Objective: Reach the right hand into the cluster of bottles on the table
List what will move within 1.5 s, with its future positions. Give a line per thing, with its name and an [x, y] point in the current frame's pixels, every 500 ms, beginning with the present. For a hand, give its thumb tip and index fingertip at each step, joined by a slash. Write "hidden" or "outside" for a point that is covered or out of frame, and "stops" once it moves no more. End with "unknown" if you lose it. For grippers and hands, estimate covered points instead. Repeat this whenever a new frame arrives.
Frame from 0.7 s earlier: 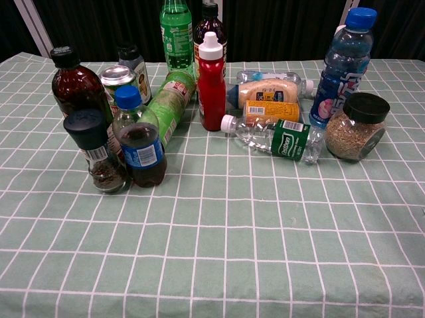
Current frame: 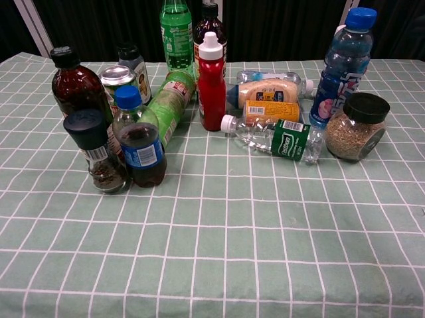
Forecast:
small cola bottle with blue cap: [140, 138] [140, 138] [140, 133] [139, 122]
right robot hand: outside [239, 152]/[212, 62] [140, 148]/[133, 80] [137, 129]/[135, 79]

